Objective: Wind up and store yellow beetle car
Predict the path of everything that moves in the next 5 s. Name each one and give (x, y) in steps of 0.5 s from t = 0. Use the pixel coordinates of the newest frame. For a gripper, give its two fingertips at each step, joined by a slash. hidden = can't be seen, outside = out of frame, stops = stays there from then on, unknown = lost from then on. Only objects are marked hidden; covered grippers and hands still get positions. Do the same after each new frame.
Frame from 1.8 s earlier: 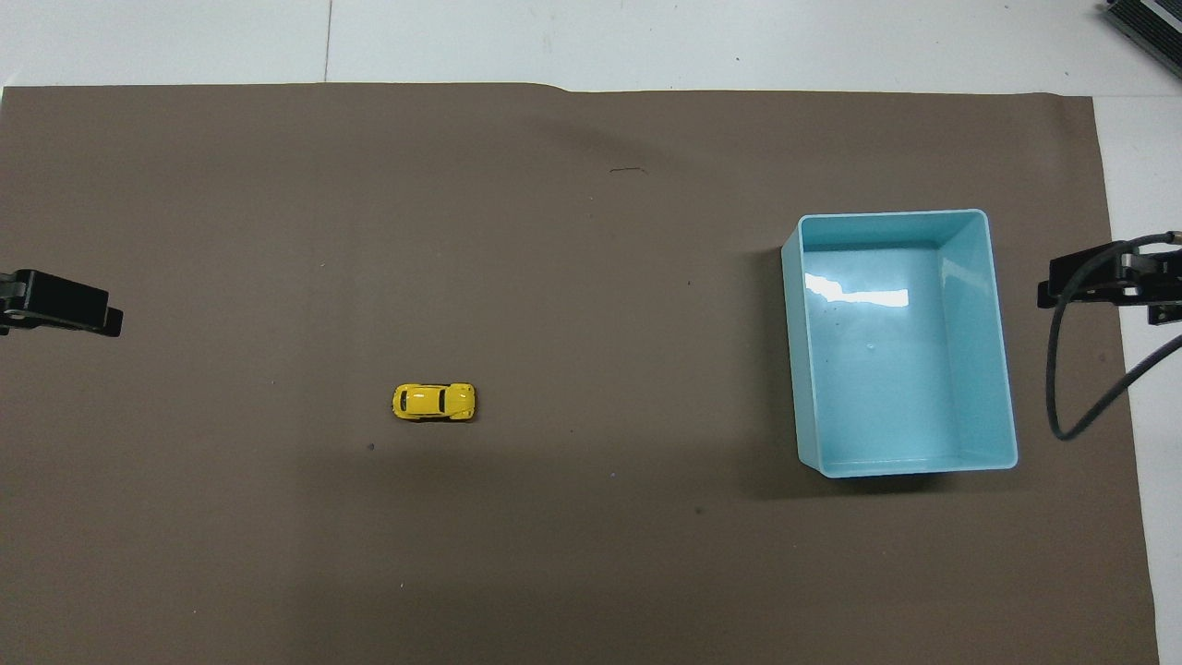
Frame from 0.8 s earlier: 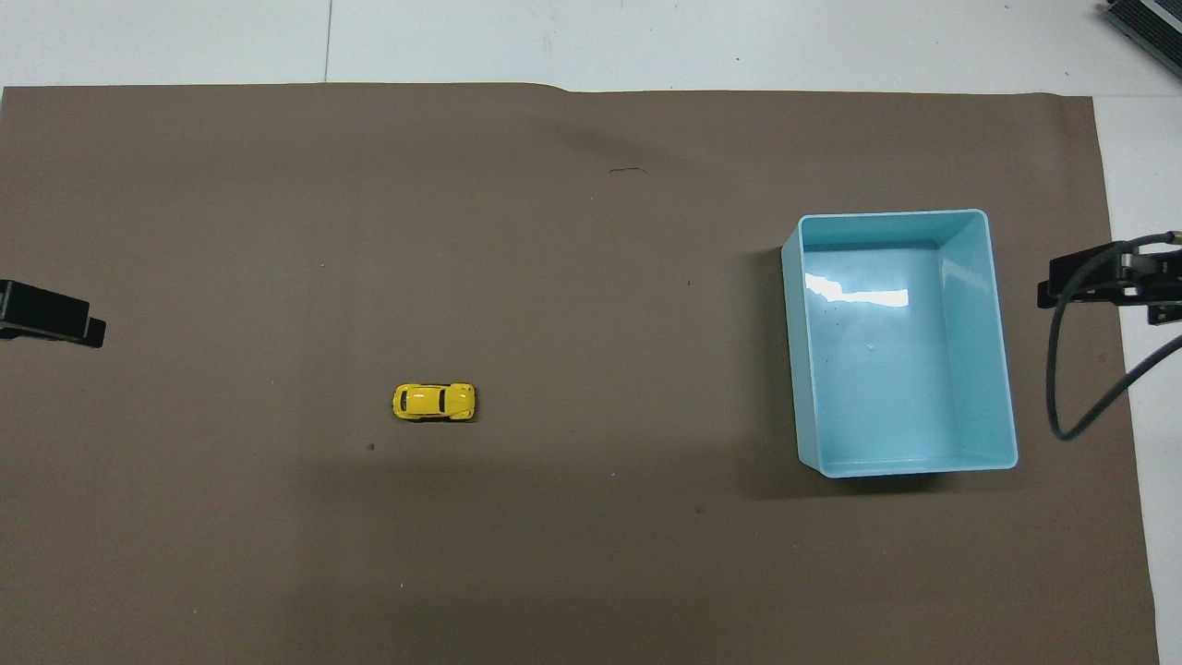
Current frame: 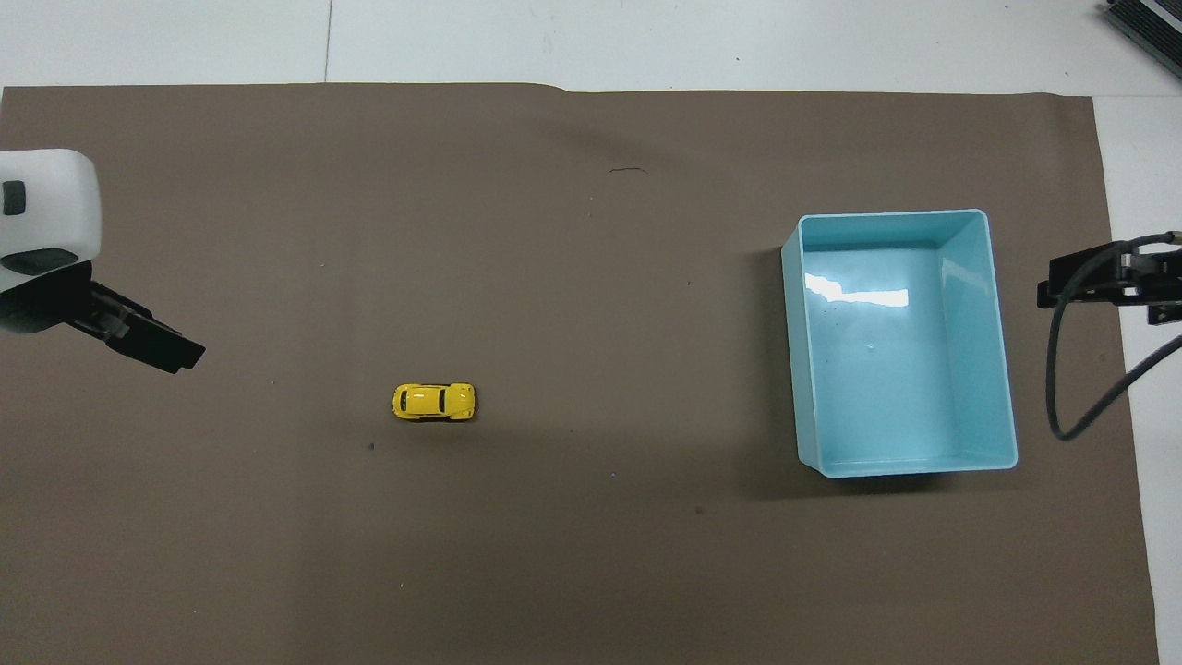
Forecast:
yellow beetle toy car: (434, 401) (434, 401) (434, 401) (434, 401) (434, 401) (434, 401) (434, 401) (435, 402) (423, 402) (392, 399) (358, 395)
robot's left gripper: (180, 356)/(98, 308) (180, 352)/(148, 267) (230, 351)/(227, 267) (328, 371)/(330, 297) (389, 398)/(393, 329) (409, 418)/(407, 351) (427, 433)/(422, 375) (425, 419)/(423, 390) (420, 418)/(419, 389) (377, 412)/(377, 383) (339, 408)/(340, 379)

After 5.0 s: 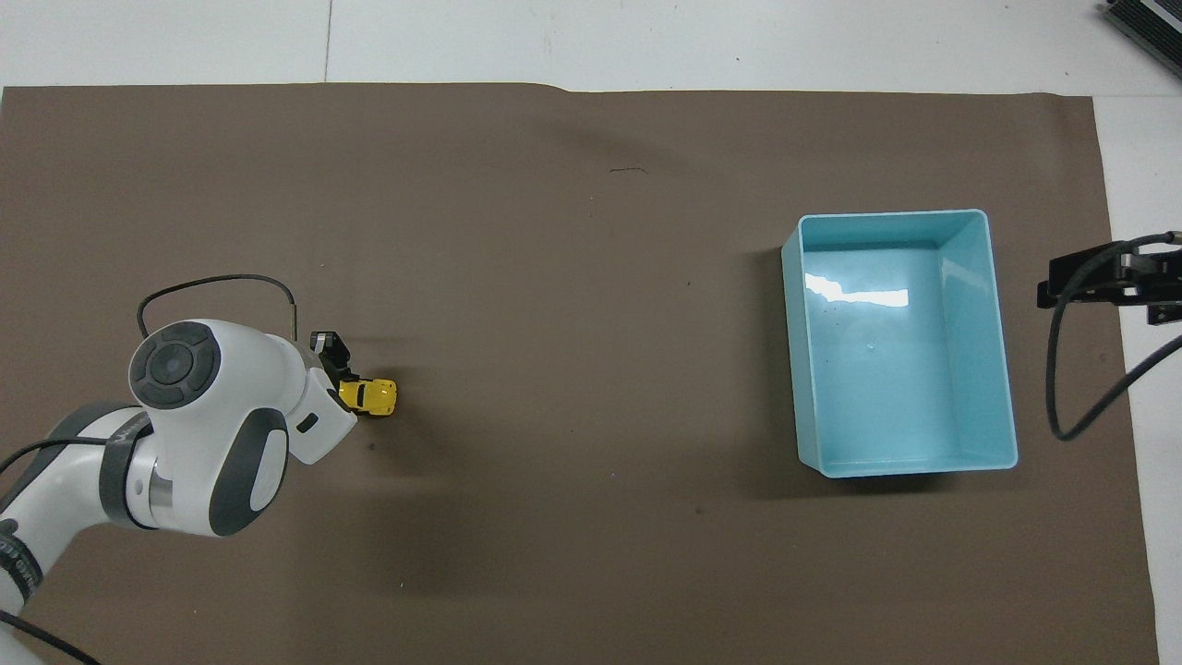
yellow beetle toy car: (356, 395) (372, 396) (414, 398) (596, 405) (741, 408) stops
robot's left gripper: (339, 408)/(340, 379) (332, 408)/(333, 378) (295, 403)/(287, 331) (222, 352)/(172, 286) (197, 297)/(101, 276) (87, 322)/outside (78, 339)/outside stops
robot's right gripper: (1151, 311)/(1048, 295) (1151, 312)/(1047, 297) (1151, 313)/(1048, 298) (1146, 305)/(1043, 305) (1120, 297)/(1039, 349) (1048, 322)/(1020, 415) (950, 337)/(949, 432) (810, 342)/(810, 422) (757, 358)/(754, 430) (756, 370)/(755, 439) (746, 382)/(746, 434)

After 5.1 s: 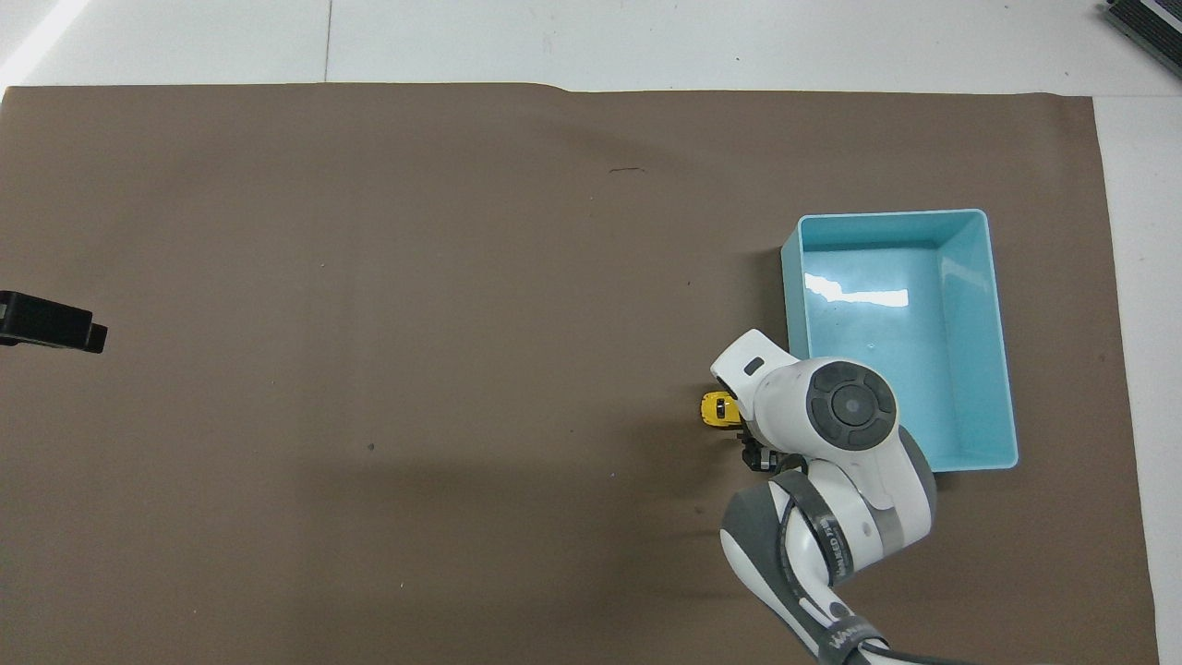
yellow beetle toy car: (741, 408) (737, 382) (749, 341) (878, 324) (895, 340) (881, 352) (873, 355) stops
robot's right gripper: (746, 386)/(745, 431) (741, 364)/(739, 396) (755, 322)/(752, 357) (888, 304)/(888, 338) (899, 321)/(901, 354) (887, 334)/(888, 365) (877, 338)/(878, 368) (889, 308)/(892, 373) (916, 262)/(905, 334) (965, 266)/(909, 325) (1015, 294)/(932, 312)

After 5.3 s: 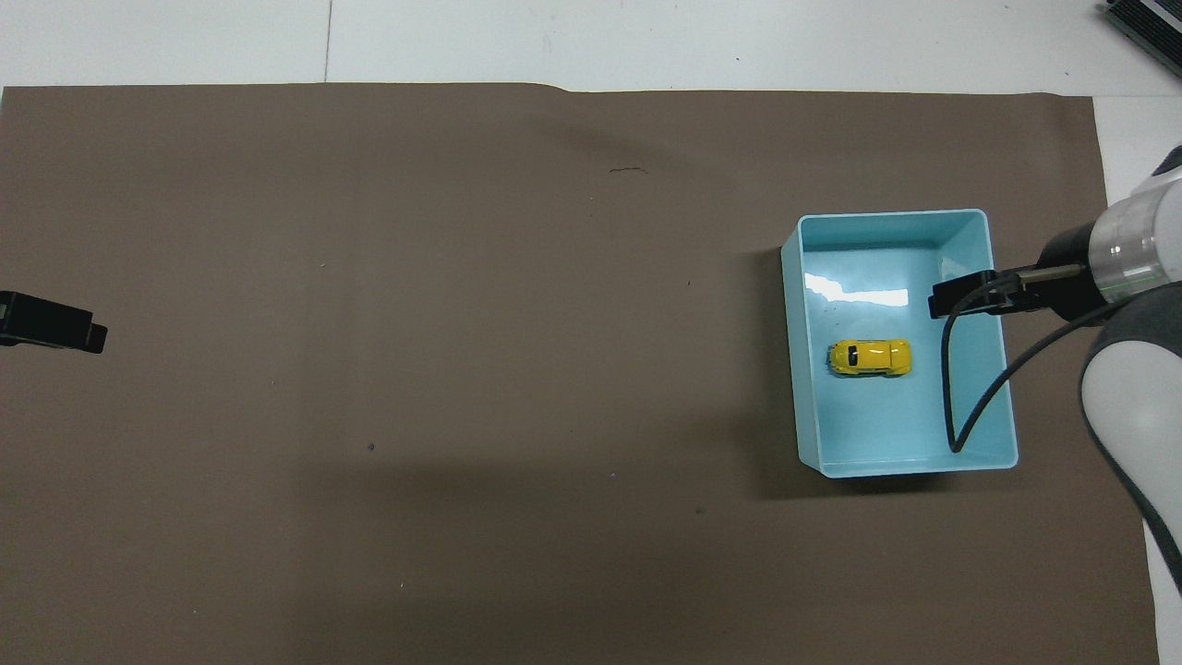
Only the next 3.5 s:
robot's right gripper: (1024, 300)/(938, 307) (1068, 306)/(981, 301) (1047, 320)/(961, 314) (1068, 333)/(978, 329) (1090, 321)/(995, 319) (1102, 316)/(1004, 315) (1107, 322)/(1009, 320) (1122, 324)/(1022, 320)

